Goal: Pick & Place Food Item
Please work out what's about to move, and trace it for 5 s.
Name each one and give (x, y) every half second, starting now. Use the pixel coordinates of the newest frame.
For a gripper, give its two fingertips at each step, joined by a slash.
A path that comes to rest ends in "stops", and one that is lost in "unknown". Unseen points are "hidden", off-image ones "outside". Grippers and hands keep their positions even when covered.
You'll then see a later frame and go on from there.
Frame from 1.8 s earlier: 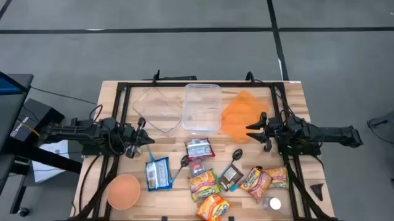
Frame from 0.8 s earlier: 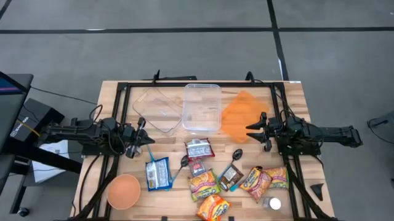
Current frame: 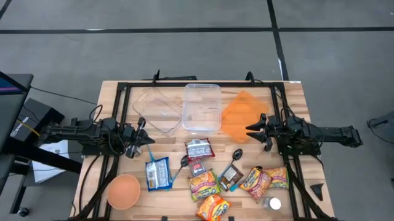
robot's left gripper: (155, 142)/(155, 142) (155, 142)/(155, 142) (149, 136)/(149, 136) (125, 124)/(125, 126) (135, 108)/(137, 125) (160, 89)/(164, 111) (151, 110)/(152, 128) (140, 129)/(142, 146) (129, 134)/(134, 149) (132, 138)/(138, 152) (131, 141)/(137, 153)
robot's right gripper: (246, 133)/(245, 128) (246, 132)/(246, 127) (251, 127)/(250, 121) (266, 118)/(265, 111) (268, 124)/(266, 117) (269, 125)/(267, 118) (271, 125)/(269, 117) (276, 126)/(272, 118) stops

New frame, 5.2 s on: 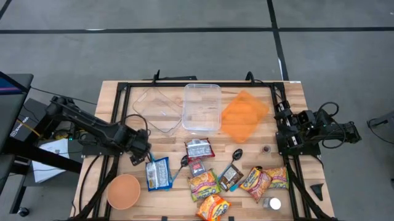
jar with tan lid: hidden hidden hidden hidden hidden (172, 141) (177, 122) (188, 125) (190, 128) (189, 131) (188, 134)
robot's left gripper: (132, 144)/(138, 156) (131, 146)/(136, 159) (131, 147)/(135, 157) (133, 147)/(137, 157) (146, 147)/(148, 157) (171, 134)/(170, 147) (172, 114)/(172, 129) (189, 117)/(187, 133) (187, 120)/(185, 137) (187, 123)/(184, 140) (187, 124)/(183, 141)
robot's right gripper: (277, 125)/(274, 117) (277, 125)/(274, 117) (277, 125)/(274, 117) (277, 125)/(274, 117) (276, 125)/(273, 117) (272, 126)/(270, 118) (263, 125)/(262, 117) (242, 127)/(242, 113) (217, 130)/(217, 116) (203, 137)/(202, 120) (195, 145)/(192, 121)

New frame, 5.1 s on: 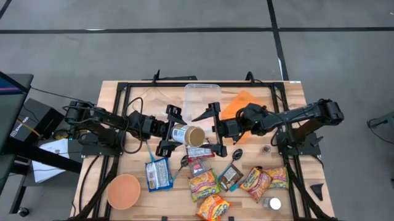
jar with tan lid: (188, 135) (188, 139) (190, 142) (191, 145) (192, 143) (192, 141) (194, 139) (199, 139) (203, 131) stops
robot's left gripper: (186, 126)/(183, 143) (188, 131)/(184, 148) (191, 134)/(191, 150) (190, 133)/(190, 150) (190, 128)/(191, 145) (190, 128)/(190, 145) (194, 130)/(189, 146) (199, 130)/(194, 146) (201, 123)/(197, 138) (201, 123)/(197, 138) (203, 120)/(199, 138)
robot's right gripper: (196, 145)/(192, 121) (197, 144)/(194, 119) (198, 144)/(195, 119) (196, 144)/(193, 119) (197, 147)/(194, 122) (196, 149)/(193, 124) (201, 150)/(196, 126) (203, 151)/(197, 128) (204, 151)/(198, 127) (203, 149)/(198, 129) (201, 143)/(197, 126)

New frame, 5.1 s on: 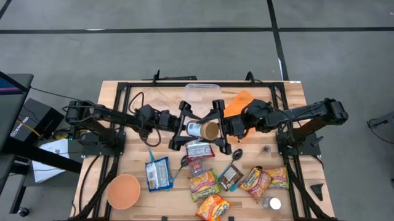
jar with tan lid: (203, 130) (208, 123) (208, 123) (206, 123) (206, 121) (206, 119) (205, 118) (203, 119) (199, 117) (193, 120) (192, 119)
robot's left gripper: (203, 118)/(200, 136) (208, 114)/(208, 131) (207, 116)/(209, 135) (205, 112)/(209, 129) (205, 114)/(209, 127) (204, 110)/(208, 123) (201, 110)/(205, 122) (197, 111)/(202, 123) (195, 109)/(200, 121) (197, 115)/(199, 129) (197, 115)/(198, 129)
robot's right gripper: (200, 141)/(197, 124) (202, 131)/(201, 114) (201, 131)/(200, 115) (198, 132)/(197, 116) (198, 132)/(197, 116) (198, 133)/(198, 113) (200, 131)/(200, 111) (203, 129)/(203, 109) (211, 128)/(213, 107) (207, 130)/(207, 108) (201, 132)/(198, 110)

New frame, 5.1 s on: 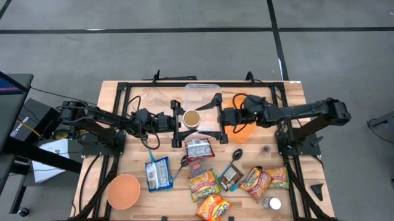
jar with tan lid: (191, 119) (192, 120) (192, 121) (201, 121) (210, 124) (211, 133) (211, 133) (211, 133) (210, 132) (202, 124) (188, 112)
robot's left gripper: (197, 115)/(198, 129) (198, 116)/(198, 130) (198, 116)/(199, 130) (199, 108)/(201, 124) (195, 117)/(197, 134) (206, 123)/(207, 143) (211, 124)/(212, 143) (212, 126)/(212, 140) (212, 126)/(212, 139) (204, 117)/(206, 132) (185, 105)/(189, 118)
robot's right gripper: (198, 132)/(195, 110) (191, 132)/(188, 113) (191, 131)/(188, 116) (199, 127)/(198, 113) (212, 131)/(213, 118) (214, 139)/(213, 126) (214, 140)/(213, 127) (214, 140)/(213, 127) (213, 142)/(212, 125) (217, 138)/(218, 120) (228, 133)/(231, 116)

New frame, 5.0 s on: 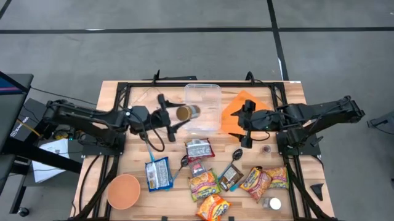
jar with tan lid: (188, 112) (170, 113) (157, 108) (152, 100) (152, 98) hidden hidden hidden hidden hidden hidden
robot's left gripper: (185, 105)/(189, 118) (170, 105)/(174, 118) (153, 100)/(161, 109) (149, 91)/(159, 95) (151, 95)/(160, 99) (157, 94)/(166, 98) (156, 93)/(164, 97) (153, 94)/(163, 98) (150, 91)/(161, 96) (155, 89)/(164, 95) (174, 117)/(171, 130)
robot's right gripper: (228, 133)/(231, 116) (231, 133)/(233, 116) (234, 140)/(238, 123) (236, 143)/(240, 126) (236, 143)/(240, 126) (235, 143)/(238, 126) (235, 143)/(238, 126) (235, 143)/(238, 126) (235, 143)/(238, 126) (235, 144)/(238, 126) (240, 141)/(245, 125)

